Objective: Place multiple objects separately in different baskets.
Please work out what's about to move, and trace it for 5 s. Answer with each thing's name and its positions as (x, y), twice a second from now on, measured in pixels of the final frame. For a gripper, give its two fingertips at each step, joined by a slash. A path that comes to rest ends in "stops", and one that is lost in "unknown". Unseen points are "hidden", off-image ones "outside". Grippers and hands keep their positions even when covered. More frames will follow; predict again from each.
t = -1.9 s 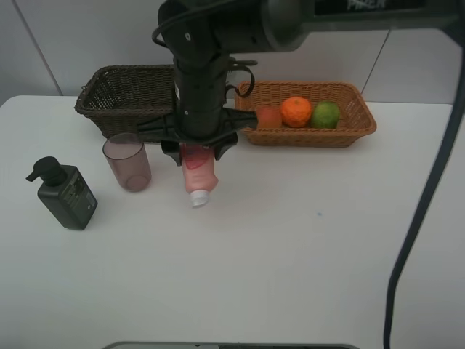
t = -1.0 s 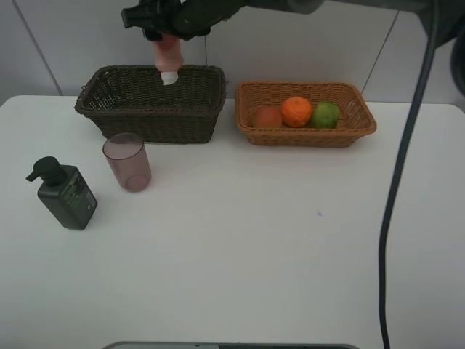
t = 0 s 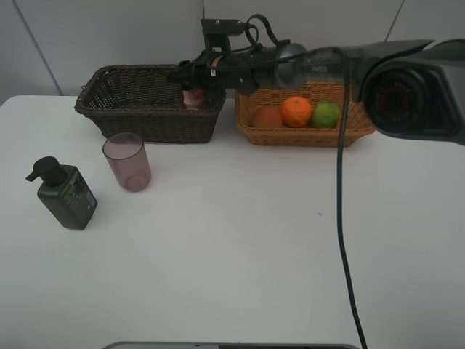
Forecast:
right gripper: (182, 89)/(205, 89) (182, 81)/(217, 83) (182, 72)/(229, 76) (276, 105)/(328, 111) (333, 124)/(387, 132) outside outside outside outside outside outside

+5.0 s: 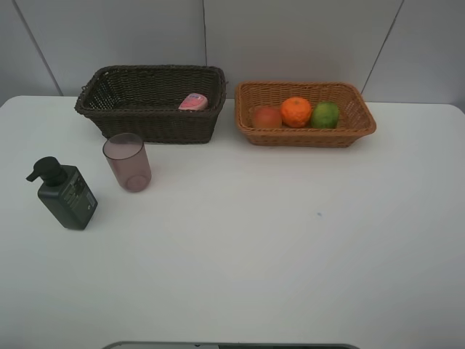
left gripper: outside outside outside outside outside outside (3, 168)/(49, 159) (16, 172)/(68, 171) (30, 180)/(82, 182) (43, 191)/(92, 191) (49, 188)/(85, 189)

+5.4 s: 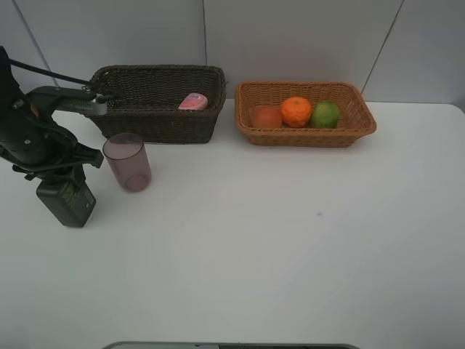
dark green pump bottle: (62, 192) (64, 190) (59, 161) (54, 92) (62, 31) (92, 31) (123, 75) (134, 94) (141, 106) stops
left gripper: (52, 185)/(78, 187) (53, 183)/(80, 185) (46, 152)/(76, 154) (38, 78)/(72, 82) (35, 26)/(70, 31) outside (112, 77)/(134, 71) (123, 93)/(145, 89) (117, 90)/(151, 87) (98, 71)/(149, 72) (102, 89)/(149, 97)

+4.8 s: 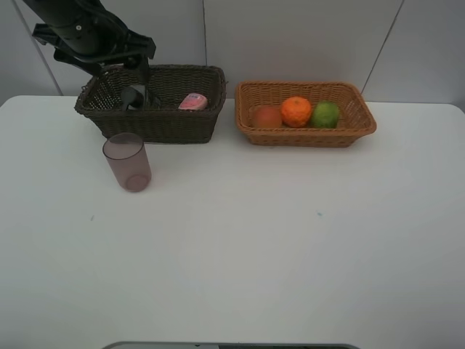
translucent pink cup: (128, 163) (128, 163) (128, 163) (128, 163) (130, 164) (132, 165) (124, 128) (116, 90) (105, 55) (91, 48) (106, 69)
left gripper: (98, 77)/(147, 83) (109, 107)/(153, 117) (119, 136)/(159, 151) (129, 161)/(163, 179) (135, 166)/(158, 178) (141, 171)/(152, 177) (136, 133)/(147, 138) (131, 94)/(142, 98) (123, 58)/(133, 60) (107, 46)/(117, 49) (110, 62)/(128, 63)

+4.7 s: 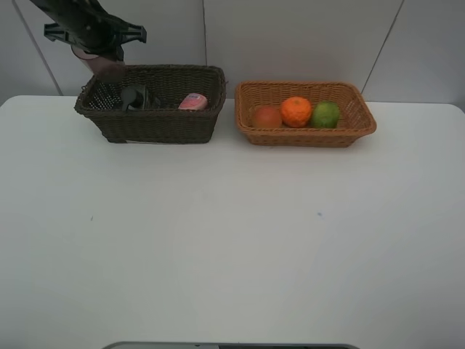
translucent pink cup: (100, 63) (111, 75) (122, 87) (126, 92) stops
left gripper: (113, 60)/(122, 61) (108, 63)/(133, 64) (104, 66)/(144, 68) outside outside outside outside outside outside outside outside

